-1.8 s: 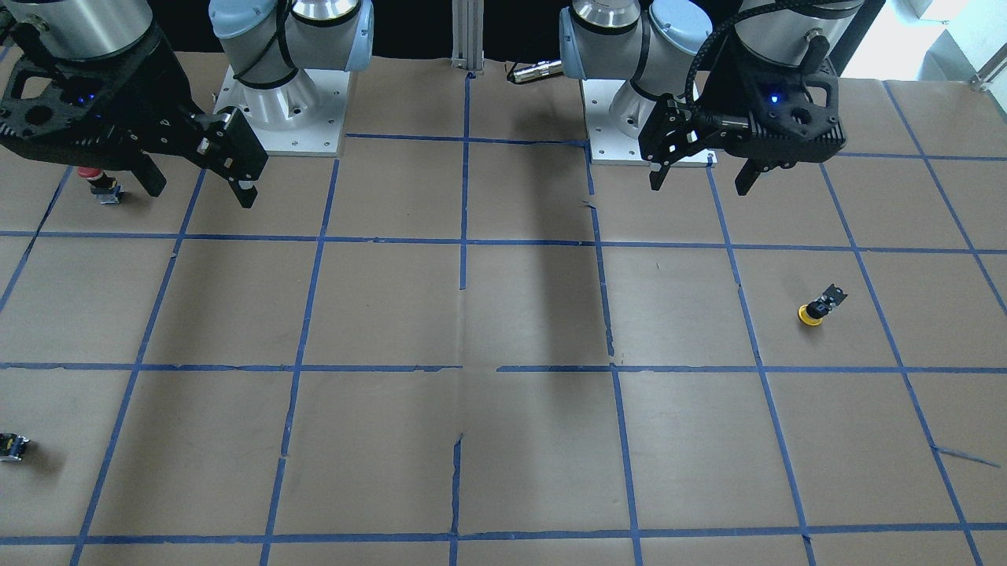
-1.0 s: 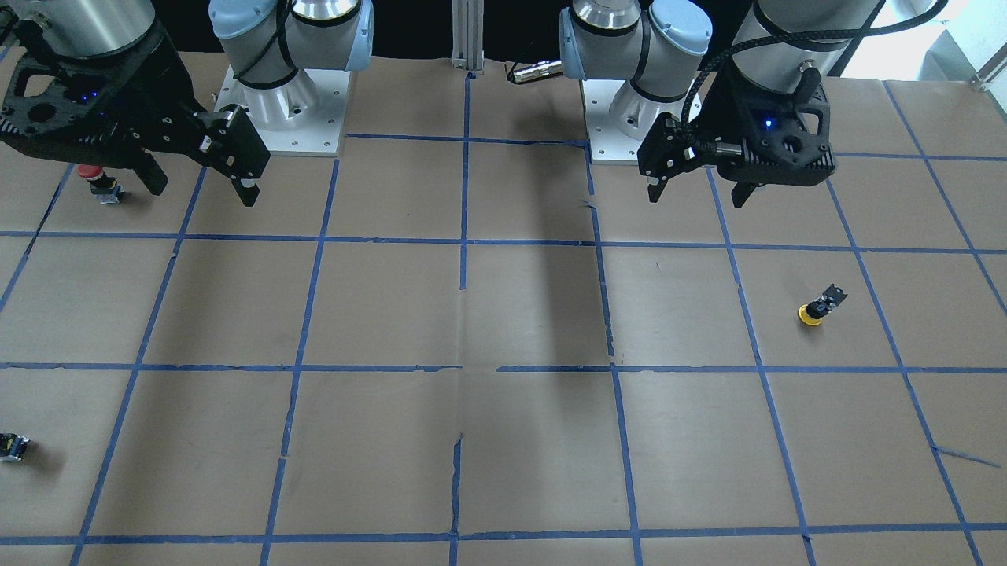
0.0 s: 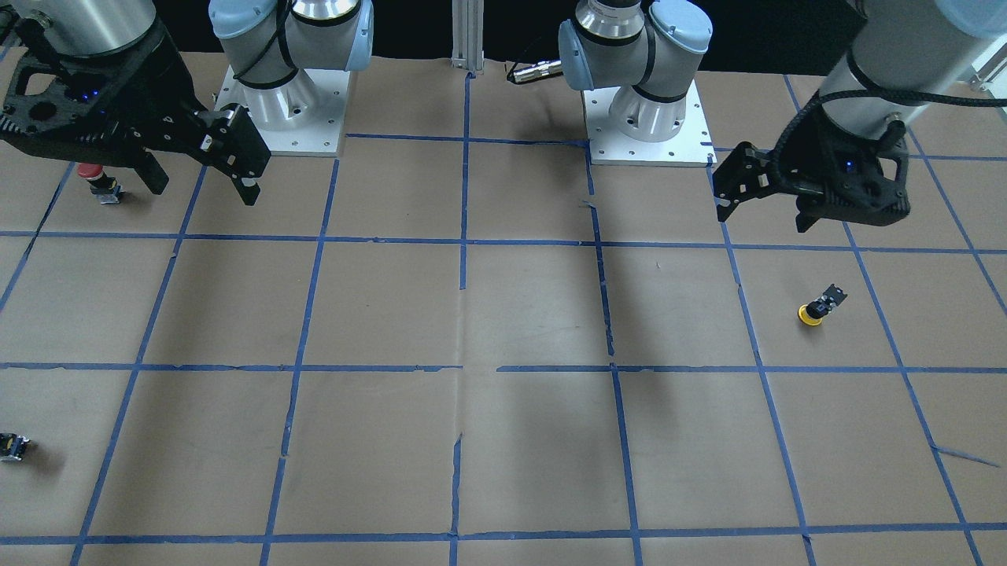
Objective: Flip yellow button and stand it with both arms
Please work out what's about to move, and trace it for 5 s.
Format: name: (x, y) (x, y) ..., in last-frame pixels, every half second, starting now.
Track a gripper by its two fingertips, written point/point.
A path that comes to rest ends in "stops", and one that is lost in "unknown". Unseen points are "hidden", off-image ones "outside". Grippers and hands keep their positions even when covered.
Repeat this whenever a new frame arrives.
yellow push button: (821, 307) (821, 307) (821, 307) (821, 307) (821, 307) (820, 305) (818, 304) (752, 284) (681, 263) (608, 230) (534, 181)
robot's left gripper: (793, 225)/(721, 216) (854, 262)/(789, 245) (870, 284)/(812, 259) (870, 305)/(819, 274) (860, 321)/(814, 291) (838, 316)/(818, 301) (830, 308)/(814, 295) (792, 294)/(777, 279) (683, 264)/(671, 246) (577, 234)/(570, 212) (515, 190)/(512, 166)
robot's right gripper: (250, 198)/(167, 188) (250, 198)/(167, 188) (250, 198)/(167, 188) (250, 198)/(167, 188) (251, 198)/(168, 188) (251, 198)/(168, 188) (251, 198)/(168, 188) (250, 199)/(168, 188) (250, 199)/(168, 188) (255, 203)/(177, 195) (233, 178)/(186, 173)

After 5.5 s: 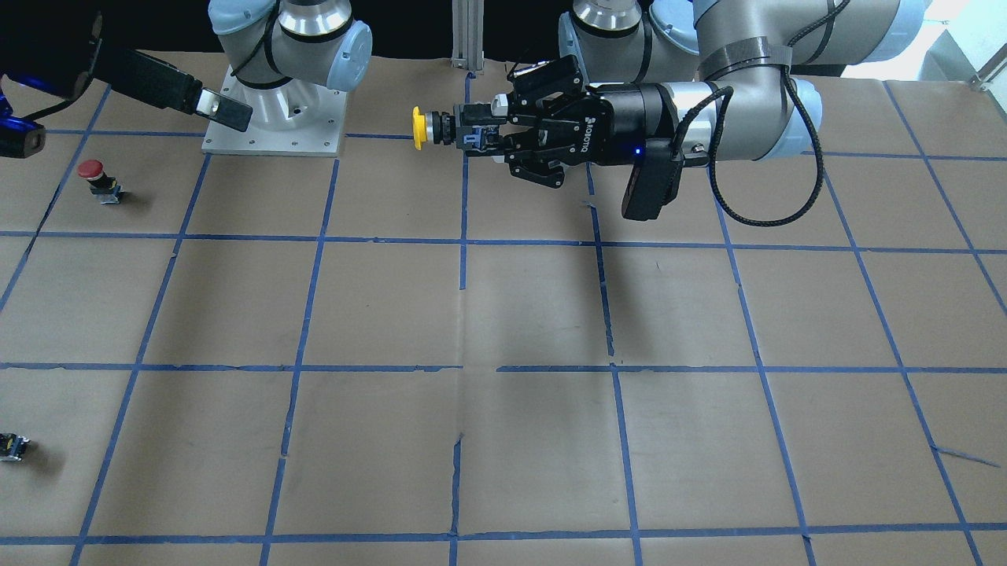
yellow push button: (456, 129) (446, 114) (436, 101) (434, 101) (433, 102) (431, 103) (427, 104) (406, 115) (333, 143) (212, 176) (155, 215)
robot's left gripper: (463, 145)/(462, 118) (442, 122)/(443, 94) (439, 118)/(441, 90) (438, 120)/(440, 92) (438, 121)/(440, 93) (438, 119)/(439, 90) (441, 130)/(443, 84) (476, 155)/(475, 84) (538, 217)/(512, 168) (643, 249)/(587, 225) (733, 235)/(663, 227)
robot's right gripper: (251, 121)/(241, 117) (310, 76)/(304, 53) (373, 93)/(360, 54) (401, 113)/(386, 68) (406, 112)/(391, 69) (412, 102)/(404, 82) (412, 101)/(405, 81) (385, 118)/(376, 99) (307, 141)/(288, 129) (201, 178)/(169, 174) (126, 245)/(88, 249)

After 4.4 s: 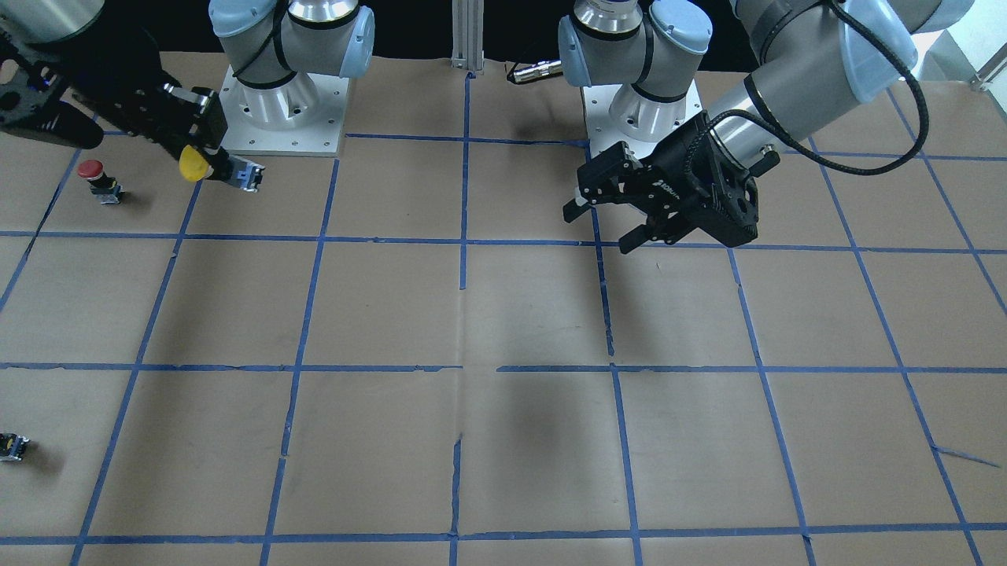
yellow push button: (220, 170) (164, 209) (107, 247) (51, 286) stops
robot's left gripper: (624, 247)/(572, 220) (727, 238)/(658, 229) (746, 223)/(670, 215) (749, 212)/(673, 208) (749, 208)/(673, 206) (750, 208)/(674, 206) (751, 207)/(675, 205) stops
robot's right gripper: (215, 168)/(184, 164) (139, 236)/(102, 239) (56, 281)/(19, 284) (55, 279)/(23, 281) (59, 283)/(30, 285) (52, 287)/(23, 288) (65, 278)/outside (18, 261)/outside (49, 207)/outside (195, 193)/(113, 192) (226, 188)/(146, 181)

